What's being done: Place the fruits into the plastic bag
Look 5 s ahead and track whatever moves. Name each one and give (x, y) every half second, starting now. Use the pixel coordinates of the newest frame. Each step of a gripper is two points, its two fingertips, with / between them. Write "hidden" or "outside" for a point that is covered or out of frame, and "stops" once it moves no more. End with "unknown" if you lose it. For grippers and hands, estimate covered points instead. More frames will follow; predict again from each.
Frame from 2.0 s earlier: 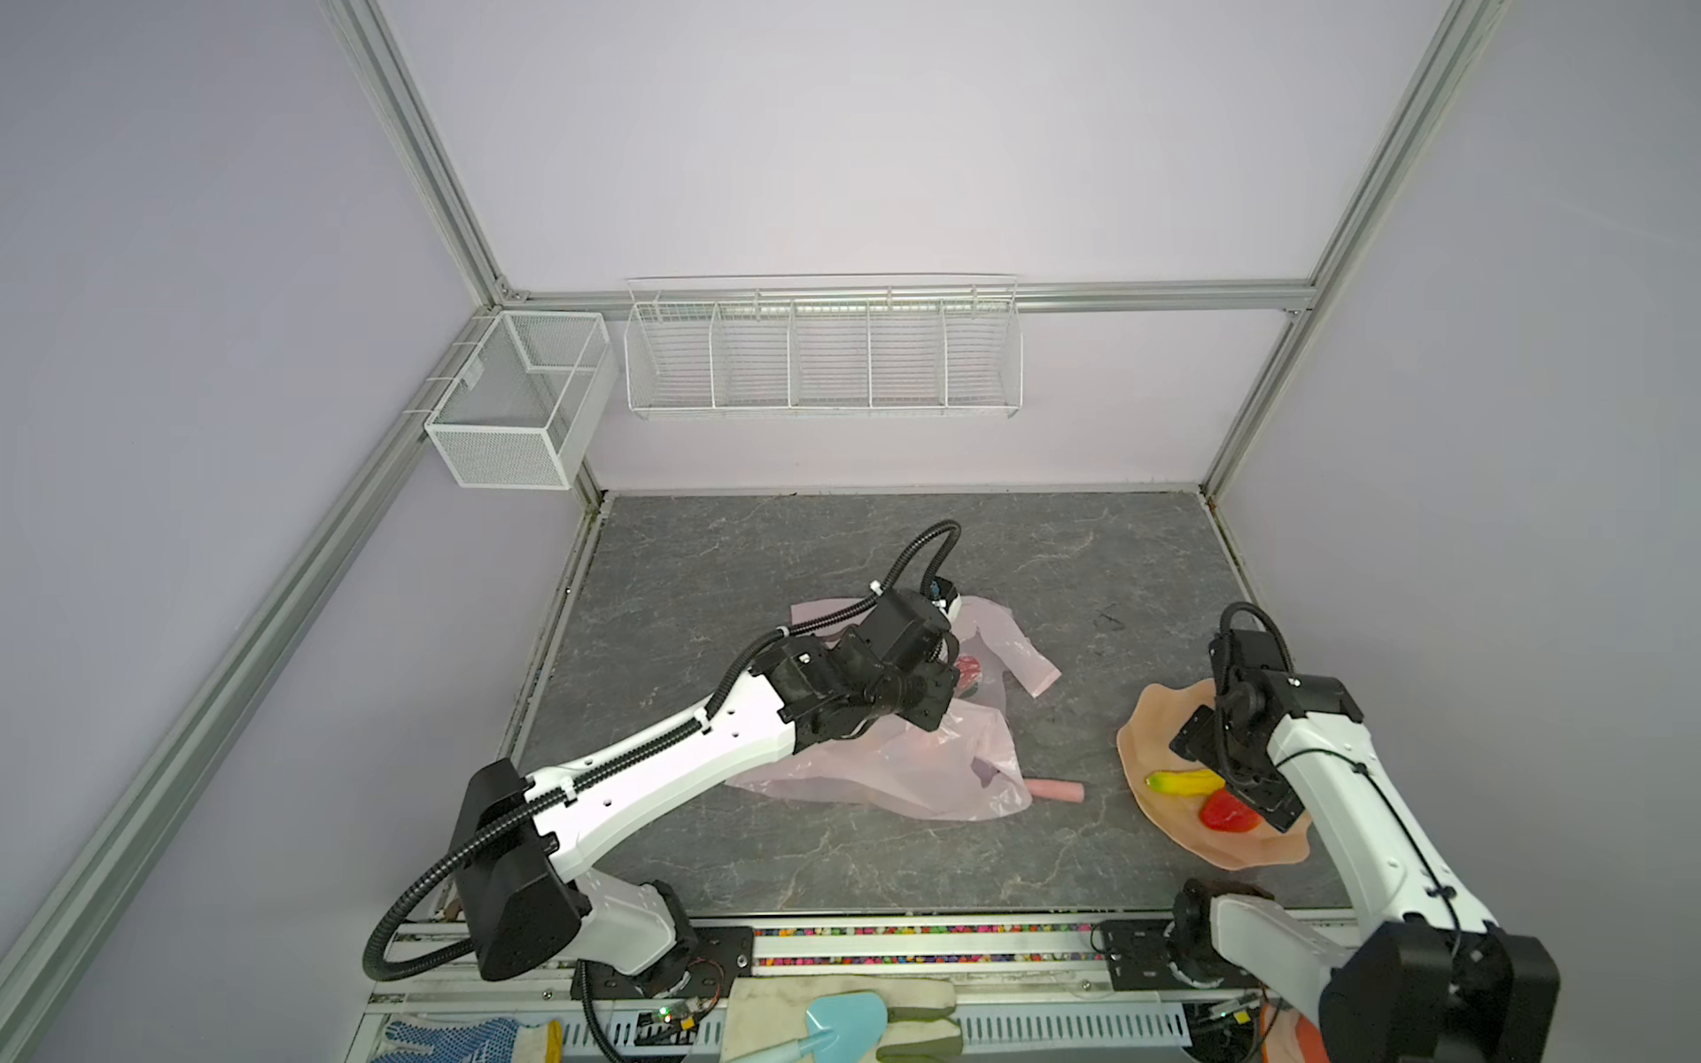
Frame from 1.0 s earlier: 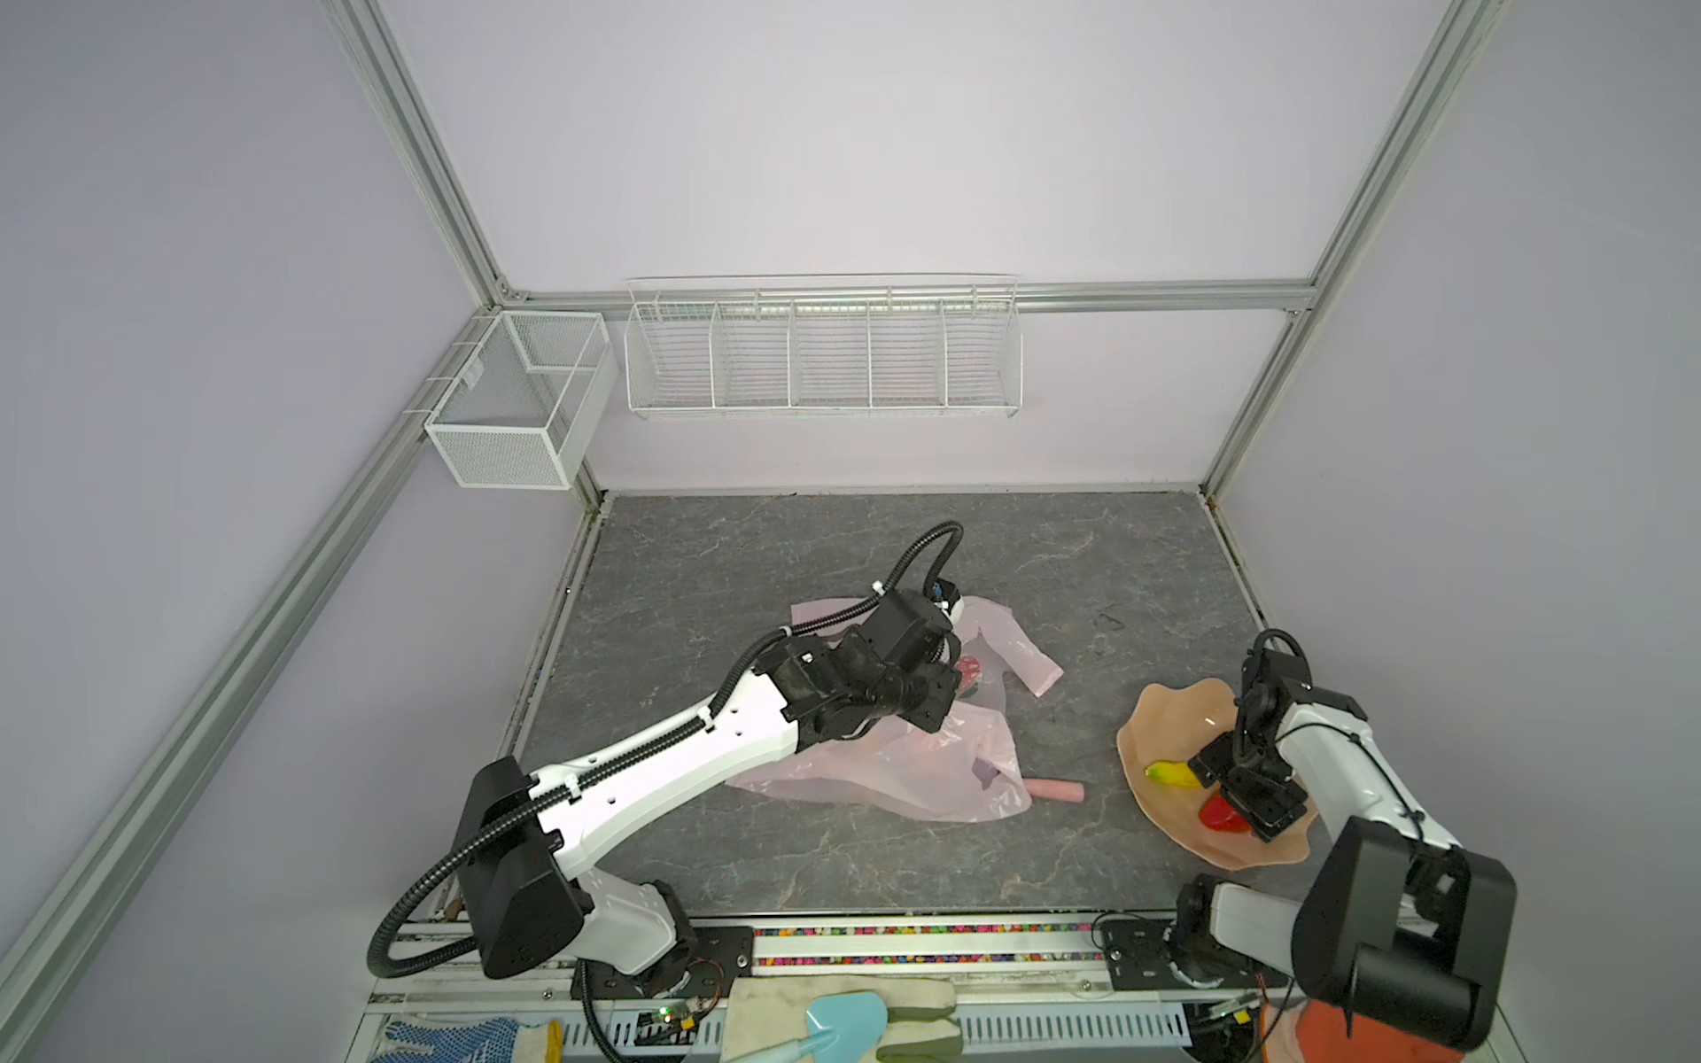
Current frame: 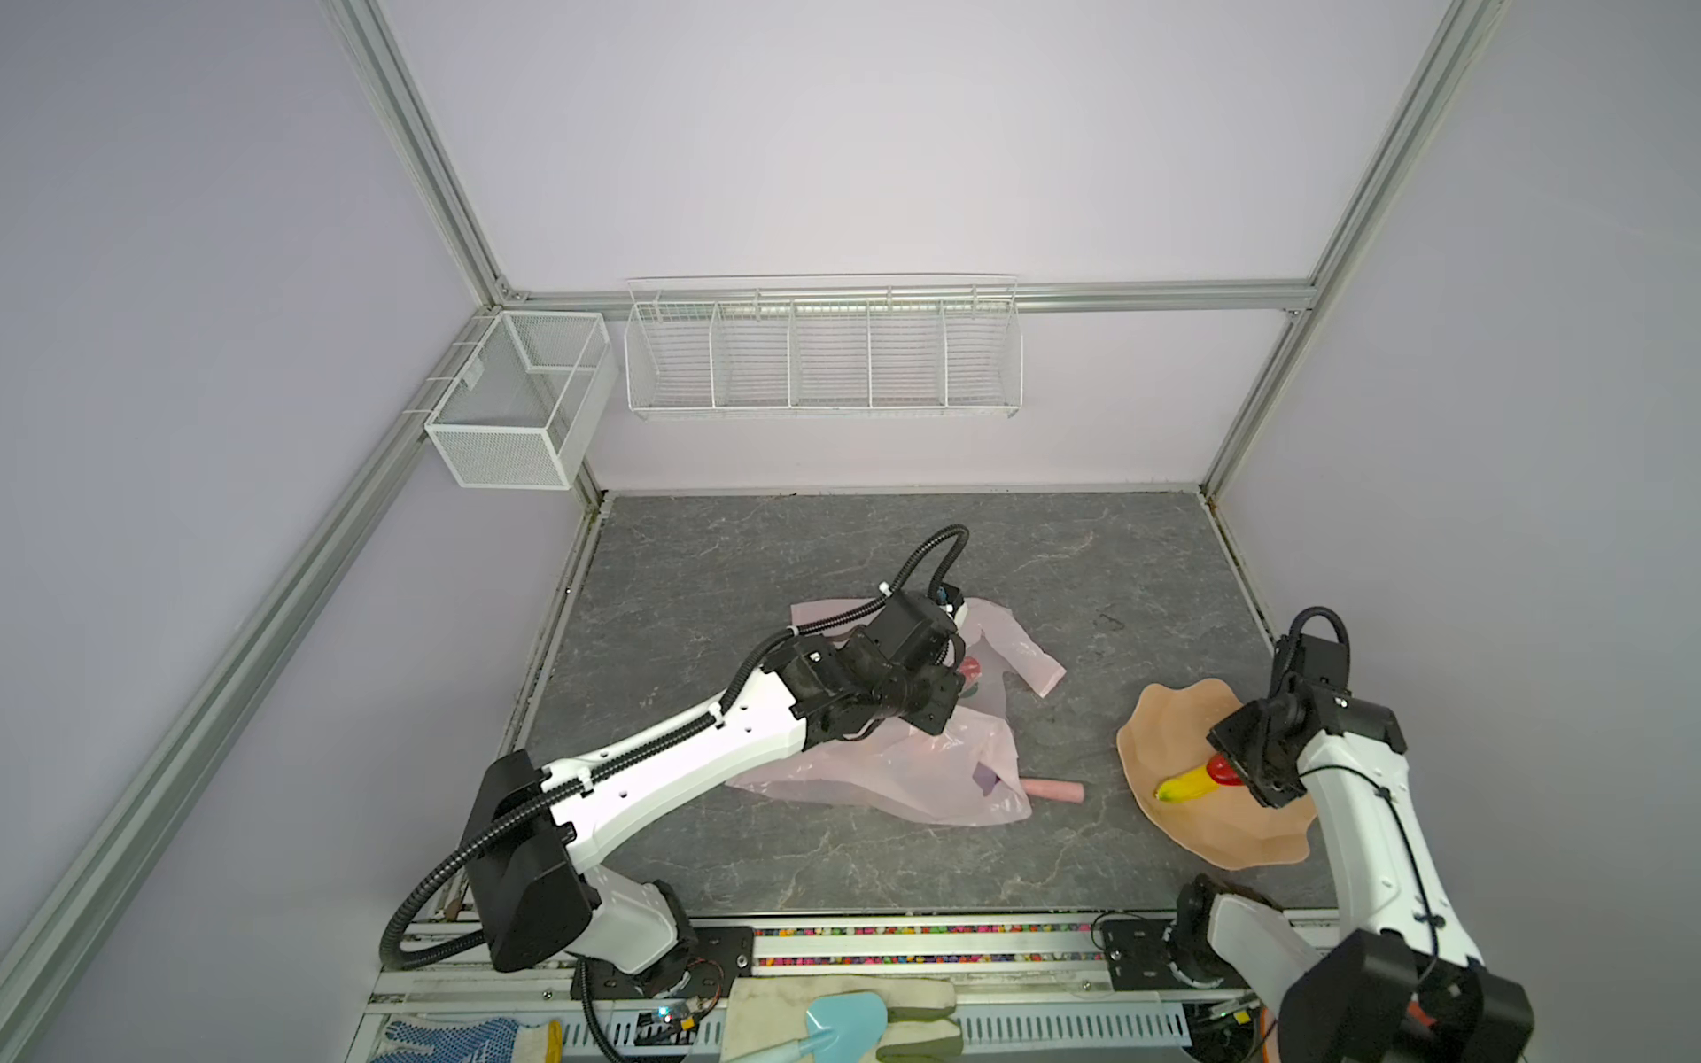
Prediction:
red fruit: (1228, 768) (1168, 735) (1108, 702) (1047, 702) (985, 702) hidden hidden hidden hidden hidden hidden
robot's right gripper: (1224, 749)/(1251, 781) (1178, 709)/(1203, 737) (1097, 685)/(1120, 700) (1025, 719)/(1052, 719) (974, 715)/(1000, 713) (887, 710)/(911, 715) (870, 709)/(918, 724) (925, 705)/(974, 720) (992, 709)/(1049, 718) (1070, 712)/(1135, 732) (1180, 730)/(1249, 771)

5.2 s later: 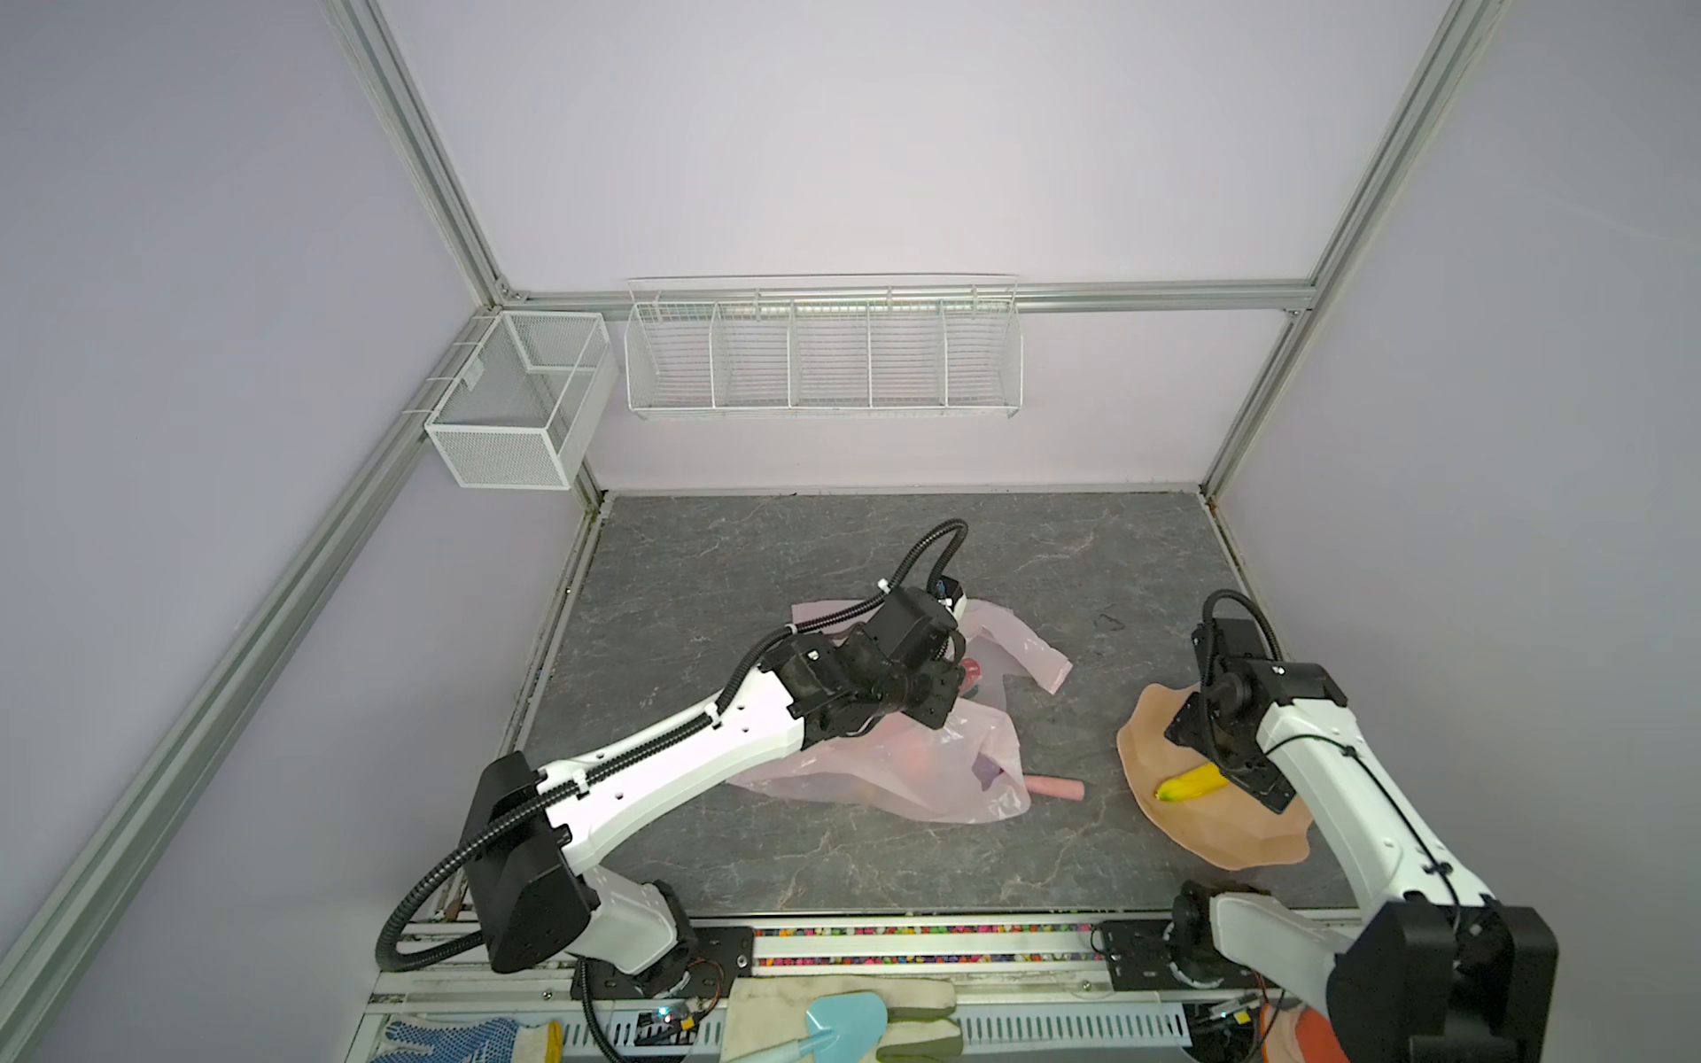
yellow banana: (1201, 781) (1201, 782) (1201, 783) (1201, 779) (1199, 768) (1156, 735) (1103, 696) (1026, 713) (1000, 728) (989, 731) hidden
robot's right gripper: (1196, 743)/(1267, 791) (1203, 750)/(1251, 787) (1197, 766)/(1231, 794) (1201, 770)/(1221, 786) (1201, 754)/(1217, 768) (1177, 718)/(1194, 731) (1088, 685)/(1106, 689) (1001, 725)/(1016, 719) (981, 737)/(996, 729) (944, 734)/(959, 729) (895, 715)/(909, 717)

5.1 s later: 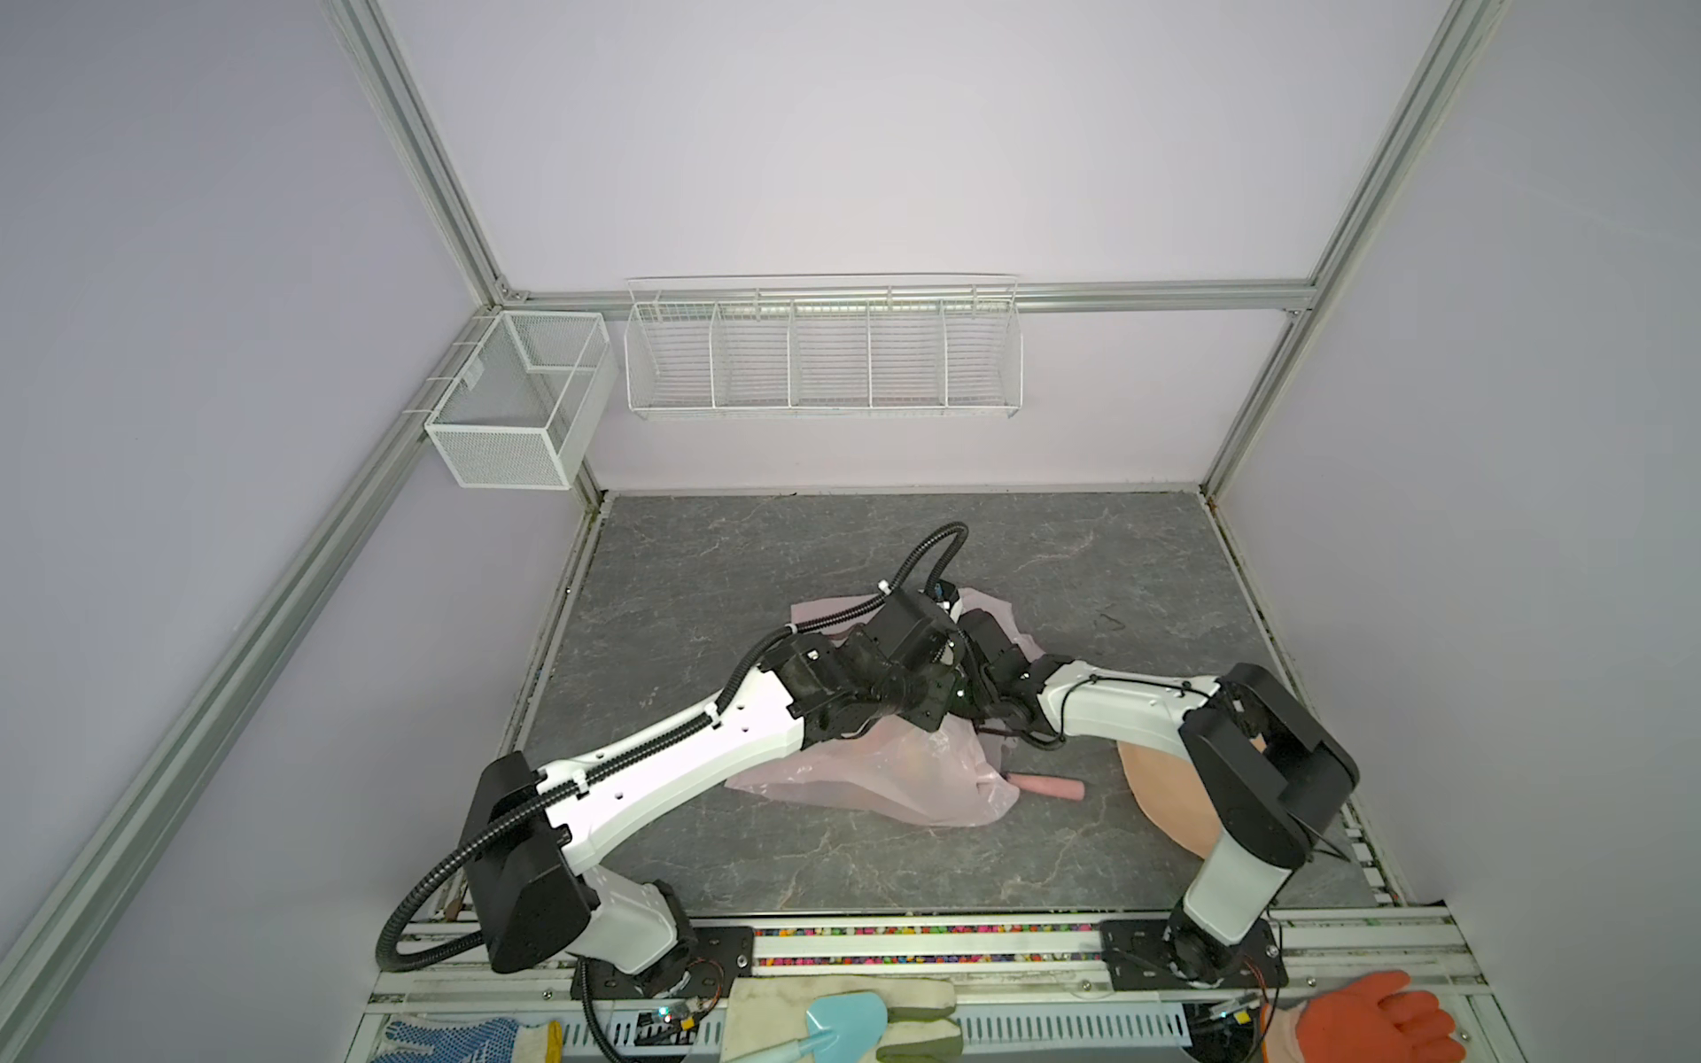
robot's left gripper: (937, 680)/(938, 681) (926, 679)/(928, 680) (918, 681)/(920, 682) (924, 686)/(925, 687) (928, 664)/(969, 687) (989, 657)/(1032, 706) (1020, 724)/(1041, 786) (1000, 762)/(1009, 816) (994, 798)/(994, 799) (1004, 783)/(1004, 784) (1004, 740)/(1005, 742)
robot's right gripper: (887, 718)/(905, 723) (872, 713)/(914, 729) (916, 735)/(969, 745) (1003, 728)/(1066, 725) (1033, 720)/(1095, 703) (1023, 690)/(1080, 669) (1017, 682)/(1072, 661) (1004, 680)/(1058, 659) (1009, 666)/(1065, 644) (1030, 664)/(1033, 663) (1041, 638)/(1043, 638)

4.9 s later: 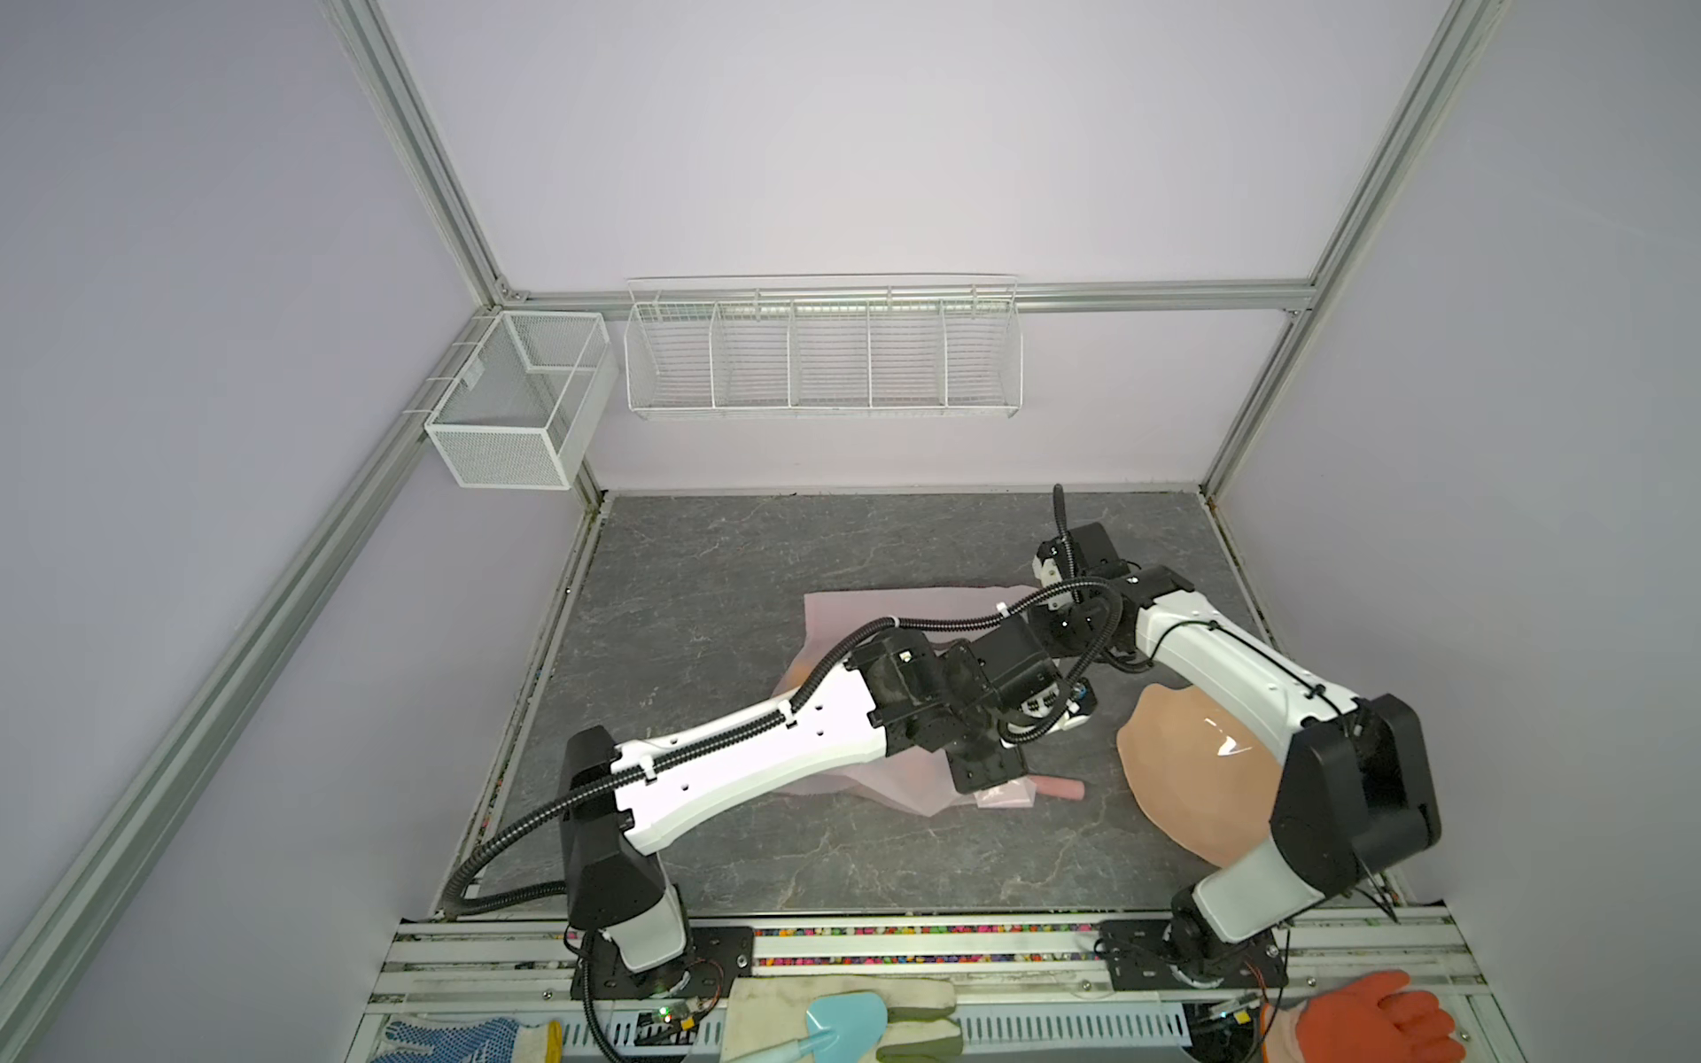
red fruit: hidden hidden hidden hidden hidden (970, 639) (936, 612) (928, 620) (928, 648) (893, 635) (902, 673)
yellow banana: hidden hidden hidden hidden hidden (1002, 635) (966, 613) (961, 616) (970, 601) (944, 625) (944, 660)
pink plastic bag: (914, 702) (922, 691) (960, 647) (967, 617) (967, 590) (962, 562) (936, 535) (926, 543) (933, 571) (960, 635) (960, 653)
orange-yellow long fruit: (805, 675) hidden hidden hidden hidden hidden hidden hidden hidden (909, 617) (893, 652)
robot's left gripper: (1003, 751)/(1003, 753) (996, 680)/(997, 682) (933, 560)/(934, 562) (852, 457)/(854, 458) (845, 482)/(846, 482) (833, 457)/(834, 457) (815, 431)/(817, 432) (800, 432)/(801, 433) (738, 448)/(801, 456) (657, 451)/(735, 439) (678, 507)/(756, 503)
robot's right gripper: (1039, 640)/(1041, 640) (1052, 613)/(1054, 613) (1055, 542)/(1056, 543) (1083, 477)/(1085, 478) (1083, 490)/(1085, 492) (1070, 476)/(1071, 477) (1053, 459)/(1054, 461) (1043, 465)/(1045, 467) (1020, 463)/(1048, 500) (1116, 463)/(1159, 497) (1122, 663)/(1187, 698)

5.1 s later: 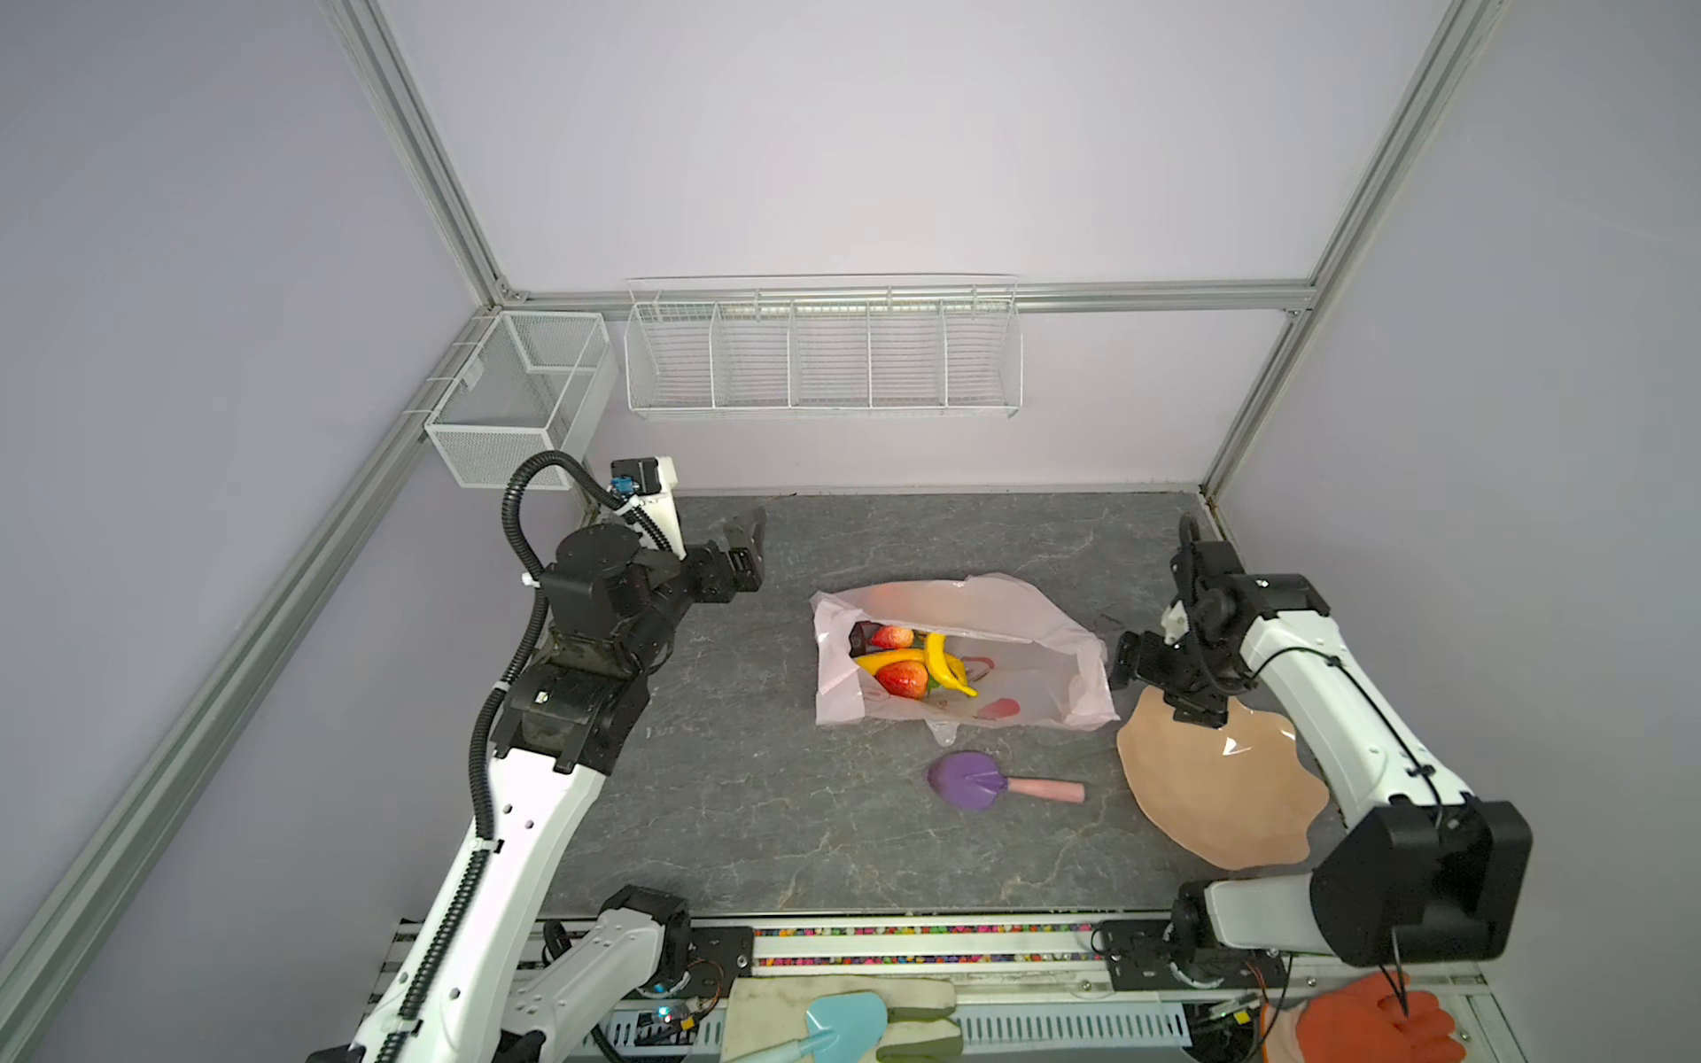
peach scalloped plate: (1215, 773) (1215, 773) (1223, 761) (1195, 672) (1137, 606) (1121, 593) stops
robot's left gripper: (681, 516)/(759, 513) (668, 535)/(749, 536) (657, 543)/(741, 547) (654, 547)/(738, 552) (654, 552)/(738, 556) (663, 552)/(745, 556) (650, 572)/(733, 573) (631, 667)/(709, 652) (627, 666)/(700, 648) (639, 654)/(706, 641) (650, 628)/(714, 620)
robot's right gripper: (1110, 687)/(1173, 715) (1104, 733)/(1141, 741) (1126, 732)/(1131, 732) (1113, 638)/(1115, 639) (1053, 591)/(1055, 590) (1039, 588)/(1099, 585) (1139, 574)/(1205, 587) (1125, 682)/(1188, 694) (1114, 660)/(1176, 665) (1110, 642)/(1170, 647) (1113, 641)/(1172, 645)

